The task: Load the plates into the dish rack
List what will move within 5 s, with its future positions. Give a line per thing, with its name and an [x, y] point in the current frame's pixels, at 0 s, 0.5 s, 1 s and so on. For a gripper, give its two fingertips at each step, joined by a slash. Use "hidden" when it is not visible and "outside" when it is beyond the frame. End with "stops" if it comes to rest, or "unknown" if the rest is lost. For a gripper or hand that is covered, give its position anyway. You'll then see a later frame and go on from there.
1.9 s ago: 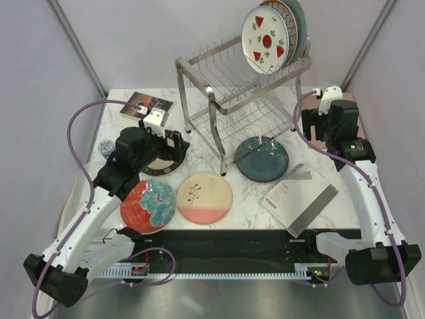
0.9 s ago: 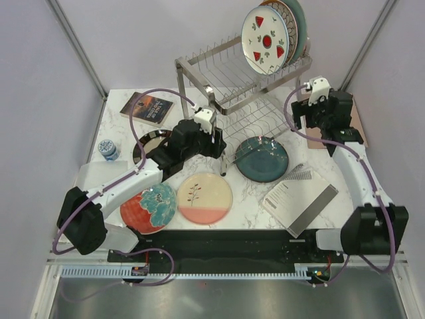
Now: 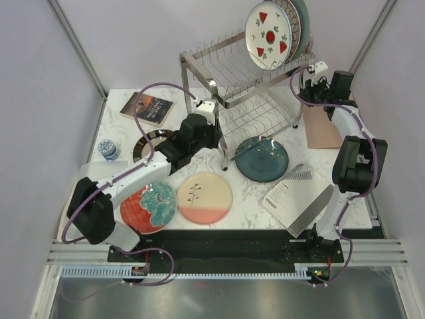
metal dish rack: [245, 96] [247, 94] [255, 86] [261, 77] stops
robot's left gripper: [217, 132]/[220, 133] [206, 130]/[209, 131] [201, 111]/[202, 111] [206, 100]/[206, 100] [192, 100]/[210, 102] [196, 139]/[215, 142] [221, 158]/[234, 155] [242, 159]/[242, 159] [243, 159]/[243, 159] [241, 160]/[241, 160] [237, 162]/[243, 159]
robot's right gripper: [300, 96]/[301, 96] [303, 107]/[304, 106] [304, 111]/[306, 110] [307, 105]/[310, 104] [307, 103]/[319, 101] [294, 147]/[307, 143] [284, 155]/[291, 154] [283, 156]/[290, 156] [278, 160]/[283, 161] [278, 162]/[280, 163] [276, 159]/[276, 159]

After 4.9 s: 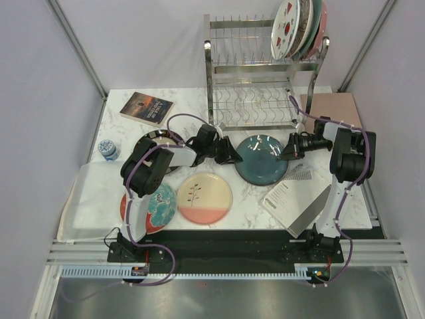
dark teal plate: [261, 160] [271, 135] [277, 80] [262, 34] [265, 19] [270, 15] [274, 15] [277, 15] [277, 21] [277, 25] [277, 25]
robot's left gripper: [239, 161]/[242, 160] [197, 135]/[208, 134] [192, 129]/[203, 133] [191, 130]/[203, 134] [189, 137]/[201, 140] [187, 142]/[199, 144] stops
robot's right gripper: [277, 160]/[277, 160] [288, 138]/[288, 138] [292, 100]/[292, 100] [286, 15]/[286, 15] [281, 17]/[281, 17] [287, 25]/[287, 25] [288, 23]/[288, 23] [294, 25]/[294, 25] [285, 33]/[285, 33] stops

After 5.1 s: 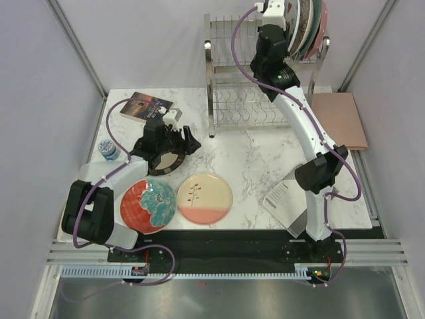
cream and pink plate: [205, 198] [205, 198] [205, 198] [205, 198] [205, 198] [213, 191] [227, 182] [228, 181] [231, 184] [233, 180] [233, 179]
robot's left gripper: [188, 142]/[200, 144] [188, 143]/[200, 145] [183, 145]/[199, 147] [179, 175]/[193, 174] [167, 154]/[181, 153] [167, 159]/[182, 157] [189, 173]/[200, 172] [200, 178]/[207, 177] [207, 179]/[207, 179] stops
robot's right gripper: [286, 33]/[286, 33] [279, 29]/[293, 29] [285, 39]/[308, 38] [245, 172]/[251, 165] [218, 191]/[218, 191] [231, 179]/[231, 179] [242, 172]/[250, 165] [257, 178]/[266, 177] [252, 185]/[257, 188] [249, 178]/[253, 181] [248, 177]/[250, 179]

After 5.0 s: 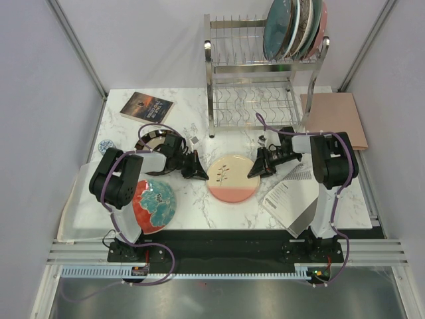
cream and pink plate: [233, 179] [233, 173] [237, 89] [261, 25] [275, 12] [274, 15] [269, 20] [265, 24] [263, 27] stops
robot's left gripper: [209, 178]/[209, 178] [199, 169]/[206, 167] [167, 130]/[182, 130] [168, 136]/[182, 135] [172, 147]/[186, 145] [173, 147]/[186, 144] [174, 146]/[187, 143] [174, 148]/[188, 145] [171, 145]/[186, 142] [135, 144]/[151, 138] [121, 123]/[140, 117]
robot's right gripper: [248, 177]/[250, 178] [250, 168]/[251, 167] [257, 96]/[258, 95] [275, 16]/[278, 16] [280, 16]/[283, 17] [279, 25]/[282, 25] [270, 38]/[273, 38] [268, 37]/[271, 37] [264, 40]/[279, 39] [261, 106]/[280, 96] [203, 181]/[211, 177]

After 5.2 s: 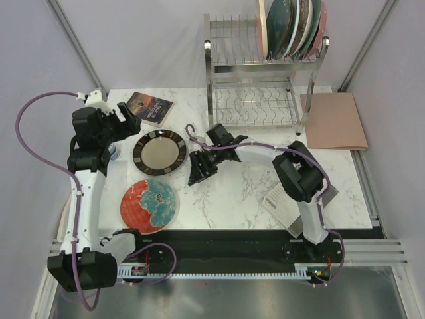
red plate with teal flower: [148, 207] [148, 207] [163, 200] [185, 192] [201, 185] [197, 181] [198, 180] [199, 180] [204, 164] [217, 99] [223, 38]
robot's left gripper: [119, 125]/[139, 119] [117, 136]/[137, 130] [130, 154]/[146, 146] [159, 180]/[167, 175] [170, 178]/[176, 174] [180, 179]/[182, 178] [182, 177]/[182, 177] [184, 177]/[184, 177] [178, 170]/[184, 169] [171, 148]/[178, 148] [172, 145]/[179, 144]
robot's right gripper: [190, 184]/[198, 181] [171, 196]/[178, 194] [177, 196]/[177, 196] [228, 175]/[228, 175] [224, 178]/[224, 178] [221, 175]/[221, 175] [217, 175]/[222, 176] [212, 178]/[215, 178] [221, 173]/[222, 173] [231, 103]/[232, 103] [242, 25]/[243, 24]

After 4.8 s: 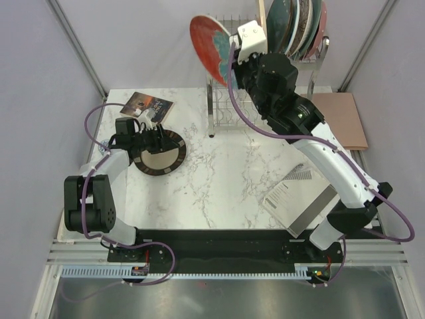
red plate with teal flower: [217, 53] [229, 20] [257, 16] [252, 19] [254, 23] [253, 26] [256, 27] [260, 28] stops
robot's left gripper: [172, 146]/[179, 145] [173, 149]/[181, 148] [174, 150]/[181, 150] [176, 154]/[183, 152] [177, 153]/[183, 151] [177, 153]/[183, 151] [177, 153]/[183, 151] [165, 140]/[173, 138] [137, 154]/[146, 148] [135, 153]/[142, 146] [135, 150]/[143, 145]
robot's right gripper: [238, 56]/[239, 56] [246, 14]/[247, 14] [274, 17]/[275, 17] [266, 28]/[266, 28] [266, 32]/[266, 32] [263, 34]/[264, 34] [258, 27]/[268, 28] [266, 39]/[282, 38] [222, 127]/[236, 116] [204, 156]/[213, 159] [179, 150]/[185, 154]

